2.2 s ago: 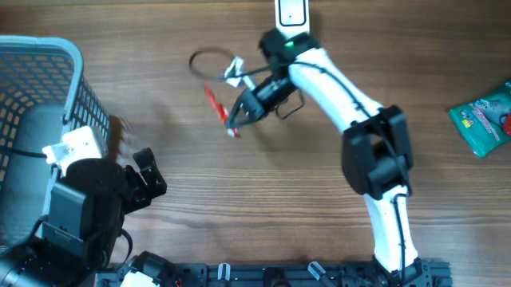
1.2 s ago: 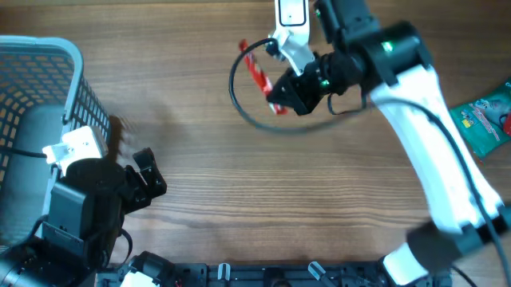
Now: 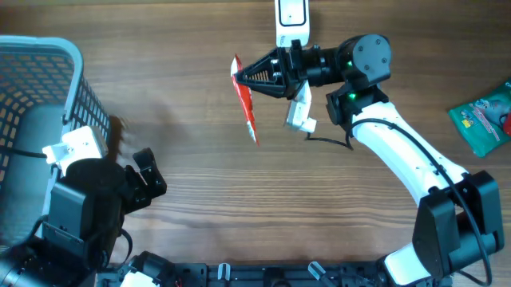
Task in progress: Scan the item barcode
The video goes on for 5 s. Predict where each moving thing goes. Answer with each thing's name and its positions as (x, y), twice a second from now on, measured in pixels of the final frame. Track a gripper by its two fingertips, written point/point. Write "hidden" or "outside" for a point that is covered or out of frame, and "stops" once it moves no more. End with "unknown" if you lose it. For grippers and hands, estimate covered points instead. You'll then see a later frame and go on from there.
red stick sachet: (244, 99) (261, 93) (277, 87) (284, 53) (277, 20) (376, 34) (497, 107) (494, 120) (488, 124) stops
robot's right gripper: (237, 83)/(237, 82) (236, 84)/(235, 82) (257, 118)/(258, 118) (281, 51)/(282, 51) (266, 34)/(267, 35) (363, 17)/(364, 18) outside outside (501, 30)/outside (494, 34)/outside (477, 79)/outside

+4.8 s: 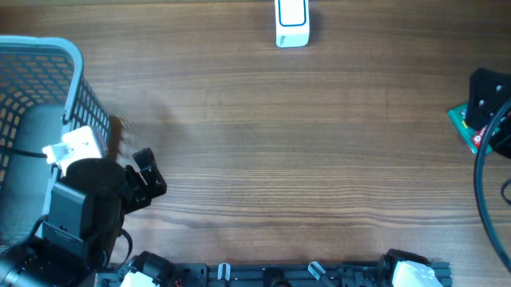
robot's left gripper: (97, 172)/(150, 153) (97, 172)/(150, 153) (97, 172)/(150, 153) (97, 172)/(150, 153) (97, 172)/(150, 153) (98, 171)/(151, 152) (133, 101)/(179, 94) (126, 150)/(165, 143) (123, 156)/(163, 149) stops
robot's right gripper: (477, 72)/outside (470, 123)/outside (440, 133)/(478, 141) (403, 140)/(436, 153) (385, 143)/(428, 147) stops

